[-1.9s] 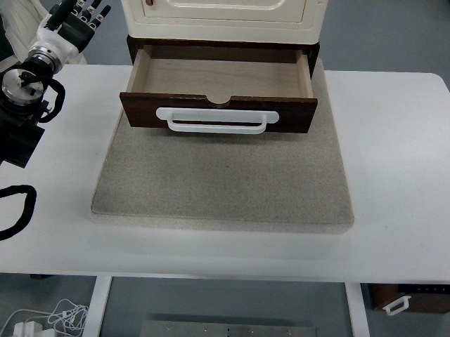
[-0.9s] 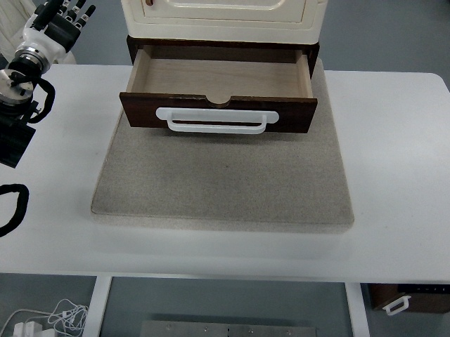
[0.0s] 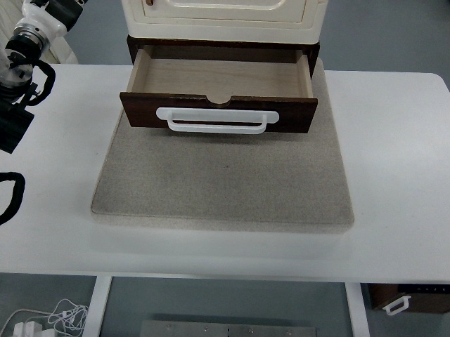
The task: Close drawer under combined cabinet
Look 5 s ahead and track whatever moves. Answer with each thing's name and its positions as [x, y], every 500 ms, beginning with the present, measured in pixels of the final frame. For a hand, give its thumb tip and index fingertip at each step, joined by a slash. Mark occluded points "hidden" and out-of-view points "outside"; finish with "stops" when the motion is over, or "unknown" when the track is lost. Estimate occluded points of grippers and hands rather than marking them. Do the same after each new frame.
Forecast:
black and white five-fingered robot hand: [60, 0]/[72, 0] outside outside outside outside [294, 165]/[370, 85] [268, 228]/[338, 176] [234, 238]/[291, 198] [212, 224]/[261, 189] [214, 205]/[259, 170] [213, 185]/[254, 148]

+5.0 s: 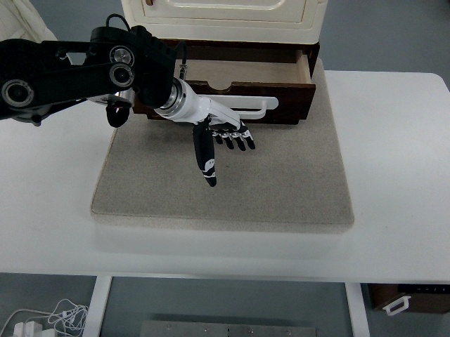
dark wooden drawer with white handle: [220, 84] [221, 79] [221, 73] [222, 68] stops
black and white five-fingered robot hand: [213, 185]/[254, 148] [207, 167]/[244, 129] [201, 148]/[234, 109] [197, 137]/[227, 96] [196, 133]/[224, 91] [209, 136]/[240, 93] [258, 99]/[297, 44] outside outside outside outside

